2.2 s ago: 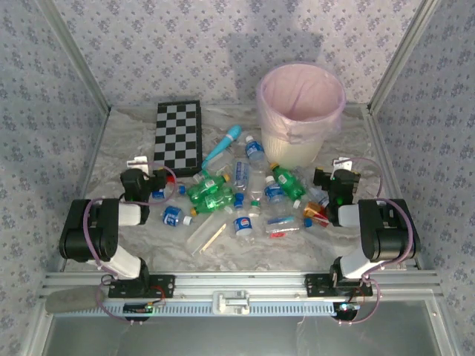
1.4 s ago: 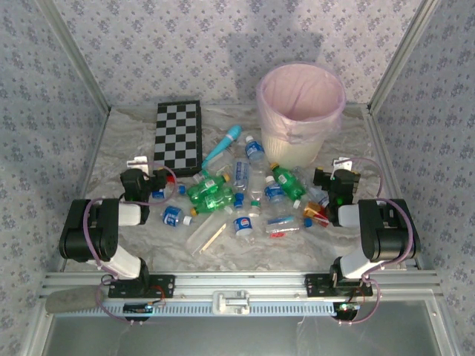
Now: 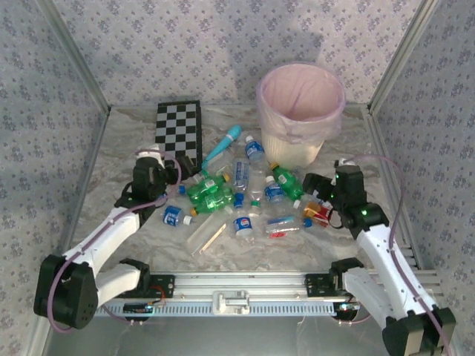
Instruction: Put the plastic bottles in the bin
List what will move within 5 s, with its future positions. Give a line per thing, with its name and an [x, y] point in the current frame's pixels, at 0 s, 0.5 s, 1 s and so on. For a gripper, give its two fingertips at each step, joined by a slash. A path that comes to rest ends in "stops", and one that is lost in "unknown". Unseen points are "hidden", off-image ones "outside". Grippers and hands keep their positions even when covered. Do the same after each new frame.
clear bottle with white cap: [310, 186] [310, 186] [312, 187] [313, 187] [315, 186] [328, 183] [355, 156] [338, 92] [304, 71] [292, 92] hidden
robot's left gripper: [163, 166]/[186, 159] [185, 175]/[207, 169] [190, 174]/[211, 169] [191, 169]/[212, 163] [189, 169]/[211, 163] [180, 168]/[202, 160] [163, 176]/[184, 164] [158, 181]/[178, 168] [148, 188]/[168, 174] [141, 193]/[161, 178] [140, 195]/[158, 179]
robot's right gripper: [310, 179]/[336, 187] [298, 189]/[324, 189] [302, 183]/[324, 184] [303, 183]/[323, 183] [306, 182]/[320, 181] [317, 174]/[329, 175] [355, 158]/[365, 164] [344, 69]/[354, 73] [284, 60]/[295, 61] [280, 93]/[291, 94] [273, 92]/[299, 92]

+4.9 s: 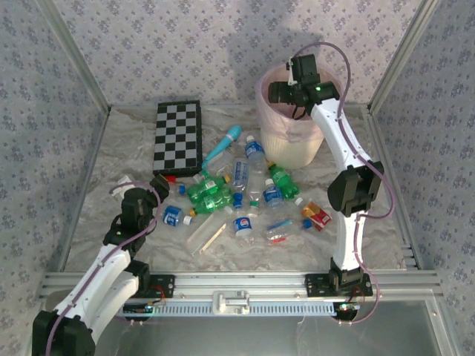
blue-label bottle with white cap: [170, 215] [170, 215] [170, 215] [170, 215] [169, 216] [166, 219] [163, 203] [183, 148] [237, 88] [288, 78] [291, 90]
robot's left gripper: [140, 195]/[159, 179] [142, 199]/[159, 181] [146, 210]/[161, 188] [150, 224]/[163, 200] [154, 227]/[168, 205] [156, 221]/[164, 209] [151, 205]/[158, 192] [174, 141]/[186, 134] [236, 75]/[249, 76] [289, 65]/[300, 70] [290, 78]/[303, 83]
robot's right gripper: [274, 93]/[298, 94] [280, 88]/[311, 86] [290, 145]/[317, 147] [291, 146]/[317, 150] [292, 145]/[318, 150] [292, 146]/[318, 150] [291, 147]/[317, 152] [290, 151]/[316, 157] [293, 157]/[318, 163] [296, 163]/[321, 170] [299, 166]/[324, 172]

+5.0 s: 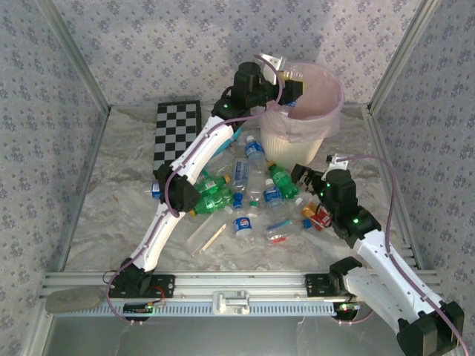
bottle with red and yellow label: [314, 214] [314, 214] [314, 214] [314, 214] [315, 213] [317, 212] [319, 210] [321, 205] [324, 200] [324, 184] [332, 138]
robot's left gripper: [290, 79]/[302, 83] [287, 76]/[307, 83] [282, 78]/[301, 87] [244, 118]/[265, 128] [195, 168]/[220, 169] [194, 173]/[218, 169] [195, 172]/[219, 167] [192, 171]/[216, 165] [187, 173]/[211, 166] [171, 175]/[195, 165] [162, 178]/[185, 166]
robot's right gripper: [299, 166]/[324, 172] [300, 167]/[325, 174] [301, 181]/[327, 187] [300, 201]/[327, 207] [296, 206]/[323, 209] [303, 207]/[329, 211] [308, 209]/[329, 213] [310, 208]/[325, 212] [315, 199]/[329, 205] [321, 174]/[331, 181] [329, 131]/[337, 137]

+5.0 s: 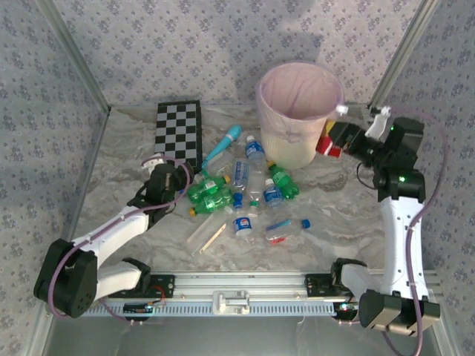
bottle with red and yellow label: [333, 134] [311, 85] [293, 85] hidden hidden hidden hidden hidden hidden hidden hidden
blue-label bottle with blue cap: [163, 191] [163, 191] [163, 191] [163, 191] [163, 191] [163, 191] [163, 191] [162, 192] [160, 195] [166, 181] [187, 168]
robot's left gripper: [162, 178]/[184, 167] [155, 187]/[178, 175] [147, 196]/[168, 183] [145, 198]/[167, 184] [143, 197]/[162, 179] [149, 196]/[162, 174] [149, 201]/[159, 177] [151, 204]/[160, 184] [152, 202]/[157, 189] [160, 177]/[167, 165] [186, 166]/[194, 157]
robot's right gripper: [329, 127]/[338, 132] [301, 66]/[312, 70] [285, 82]/[297, 85] [277, 88]/[301, 90] [270, 86]/[299, 84] [253, 129]/[280, 119] [241, 161]/[265, 151] [238, 163]/[262, 152] [237, 162]/[261, 152] [219, 172]/[240, 159] [198, 182]/[215, 170]

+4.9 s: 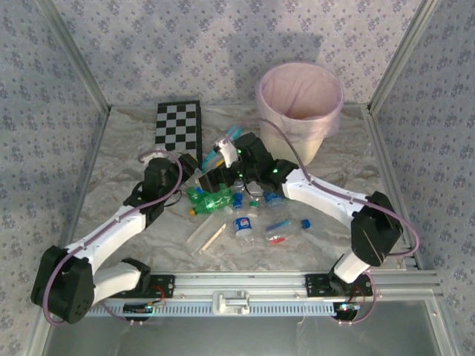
blue-label bottle with blue cap: [185, 170] [194, 163] [196, 163] [199, 162] [211, 158] [229, 131] [267, 88] [299, 81] [296, 94] [292, 101] hidden
robot's left gripper: [183, 166]/[191, 158] [194, 160]/[202, 153] [197, 158]/[204, 151] [195, 164]/[207, 151] [171, 157]/[185, 144] [149, 184]/[162, 165] [163, 198]/[177, 179] [183, 188]/[198, 173] [188, 186]/[203, 171] [187, 186]/[203, 171] [182, 183]/[199, 170]
robot's right gripper: [200, 180]/[217, 167] [195, 184]/[211, 173] [197, 179]/[208, 173] [198, 178]/[205, 174] [207, 176]/[215, 172] [225, 146]/[235, 141] [262, 103]/[275, 100] [298, 92]/[311, 91] [290, 102]/[303, 102] [285, 103]/[307, 102] [287, 87]/[316, 86]

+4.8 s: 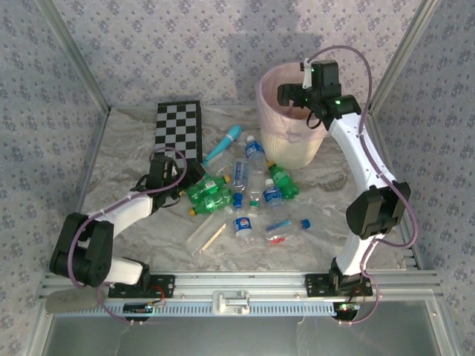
clear square bottle with cream label: [208, 232] [208, 232] [208, 232] [208, 232] [208, 228] [210, 211] [216, 190] [225, 176] [234, 162] [238, 161] [248, 150]
robot's left gripper: [185, 185]/[202, 171] [180, 185]/[200, 175] [188, 214]/[210, 213] [187, 239]/[212, 243] [193, 240]/[209, 247] [199, 232]/[210, 237] [209, 191]/[221, 193] [228, 174]/[239, 176] [232, 177]/[243, 179] [227, 175]/[245, 180] [195, 176]/[220, 173]
robot's right gripper: [284, 92]/[312, 91] [290, 100]/[320, 99] [270, 162]/[294, 161] [265, 164]/[289, 165] [263, 162]/[288, 163] [263, 159]/[288, 160] [246, 151]/[267, 151] [233, 145]/[248, 146] [228, 148]/[236, 149] [228, 149]/[236, 150] [239, 140]/[249, 139]

